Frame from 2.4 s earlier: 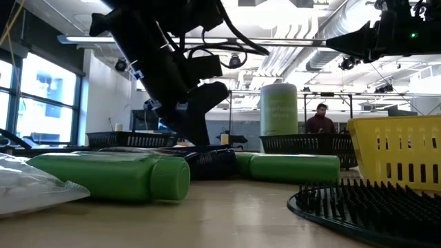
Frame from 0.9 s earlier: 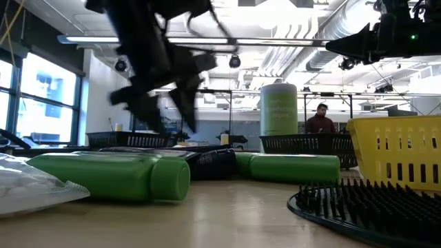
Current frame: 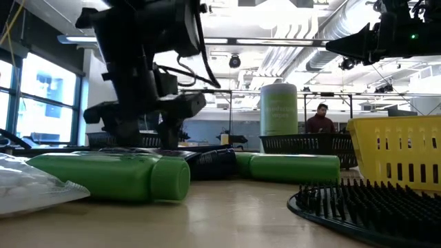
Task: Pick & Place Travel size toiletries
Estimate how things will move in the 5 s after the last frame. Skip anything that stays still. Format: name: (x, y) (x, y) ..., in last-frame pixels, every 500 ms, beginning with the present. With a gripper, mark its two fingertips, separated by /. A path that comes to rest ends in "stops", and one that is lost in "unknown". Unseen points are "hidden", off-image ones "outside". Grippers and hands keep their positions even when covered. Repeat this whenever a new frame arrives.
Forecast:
clear plastic bag with white contents: hidden hidden hidden hidden hidden hidden hidden (195, 147) (197, 146) (209, 136) (214, 133)
robot's left gripper: (144, 158)/(173, 159) (145, 162)/(174, 164) (150, 159)/(179, 160) (149, 161)/(178, 161) (151, 161)/(177, 161) (158, 161)/(169, 161) (162, 163)/(163, 163) (188, 143)/(188, 143) (195, 136)/(195, 136) (215, 104)/(215, 104) (216, 104)/(216, 104)
robot's right gripper: (326, 46)/(326, 47) (326, 46)/(326, 47) (326, 46)/(326, 47) (326, 46)/(326, 47) (326, 46)/(326, 47) (326, 46)/(326, 47) (326, 46)/(326, 47) (326, 46)/(326, 47) (326, 46)/(326, 47) (328, 37)/(327, 39) (324, 47)/(321, 49)

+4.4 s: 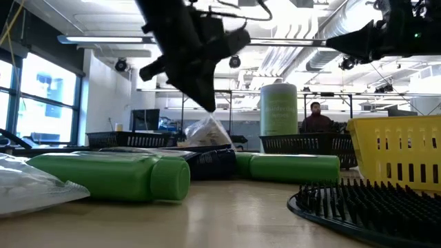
clear plastic bag with white contents: (208, 137) (213, 134) (218, 131) hidden hidden hidden hidden hidden hidden hidden hidden
robot's left gripper: (211, 109)/(211, 109) (216, 103)/(216, 103) (222, 94)/(222, 94) (229, 85)/(229, 85) (213, 99)/(213, 99) (208, 103)/(212, 101) (200, 107)/(220, 96) (173, 106)/(200, 97) (180, 136)/(211, 123) (164, 155)/(194, 143) (172, 170)/(199, 154)
robot's right gripper: (327, 42)/(326, 43) (326, 42)/(324, 44) (315, 54)/(312, 56) (307, 58)/(302, 63) stops

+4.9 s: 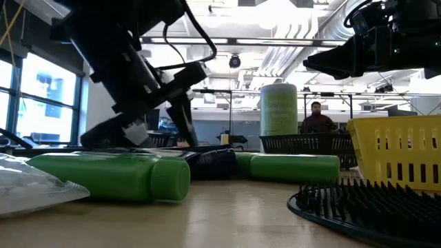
clear plastic bag with white contents: hidden hidden (199, 147) (205, 142) (210, 112) (203, 77) (163, 52) (33, 58) hidden hidden hidden
robot's left gripper: (170, 169)/(198, 154) (173, 166)/(195, 153) (182, 160)/(184, 159) (191, 151)/(191, 151) (193, 109)/(193, 109) (182, 66)/(182, 66) (142, 40)/(142, 40) outside outside outside outside
robot's right gripper: (306, 60)/(303, 63) (306, 60)/(303, 63) (306, 60)/(303, 63) (306, 60)/(303, 63) (306, 59)/(302, 62) (303, 65)/(302, 67) (307, 75)/(304, 81) (318, 72)/(310, 82) stops

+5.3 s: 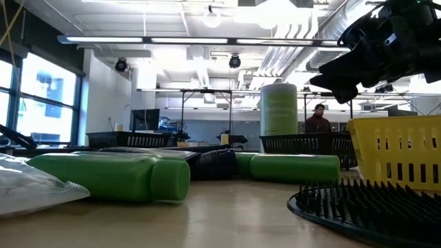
robot's left gripper: outside outside (110, 28)/(110, 28) (200, 71)/(200, 71) (191, 113)/(191, 113) (177, 90)/(177, 90) (163, 72)/(163, 72) (157, 73)/(157, 73) (159, 67)/(159, 67) (157, 71)/(157, 71) (165, 67)/(165, 67)
robot's right gripper: (317, 70)/(310, 81) (317, 69)/(309, 79) (308, 60)/(304, 70) (305, 47)/(302, 58) (302, 57)/(304, 67) (303, 61)/(307, 69) (303, 60)/(307, 70) (303, 60)/(307, 70) (303, 60)/(307, 70) (303, 61)/(307, 70) (303, 57)/(308, 62)

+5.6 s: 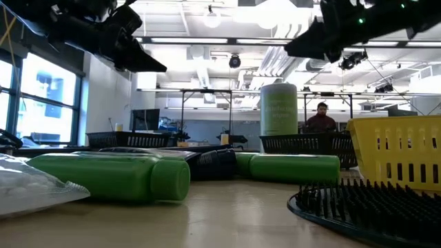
robot's left gripper: (165, 69)/(165, 69) (154, 78)/(154, 78) (148, 86)/(148, 86) (148, 86)/(148, 86) (151, 75)/(151, 75) stops
robot's right gripper: (283, 49)/(287, 53) (260, 52)/(264, 56) (247, 54)/(250, 60) (241, 72)/(243, 78) (246, 92)/(247, 97) (236, 129)/(237, 132) (233, 144)/(234, 147) (237, 151)/(238, 153) (238, 163)/(240, 163) (238, 163)/(241, 162) (246, 168)/(248, 167)

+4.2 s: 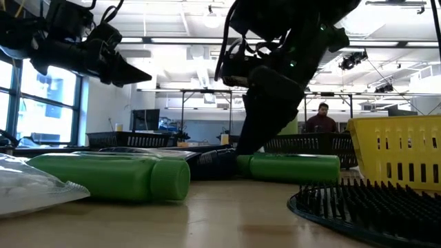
small green bottle: (245, 164) (245, 164) (245, 164) (245, 164) (245, 163) (242, 127) (281, 90) (302, 114) (319, 136) (318, 147) (318, 154)
robot's right gripper: (234, 160)/(238, 160) (239, 163)/(241, 162) (244, 166)/(246, 165) (243, 166)/(246, 165) (243, 165)/(245, 165) (240, 128)/(243, 131) (280, 91)/(285, 95) (301, 95)/(306, 96) (311, 139)/(319, 139) (308, 140)/(317, 140) (281, 80)/(287, 88)

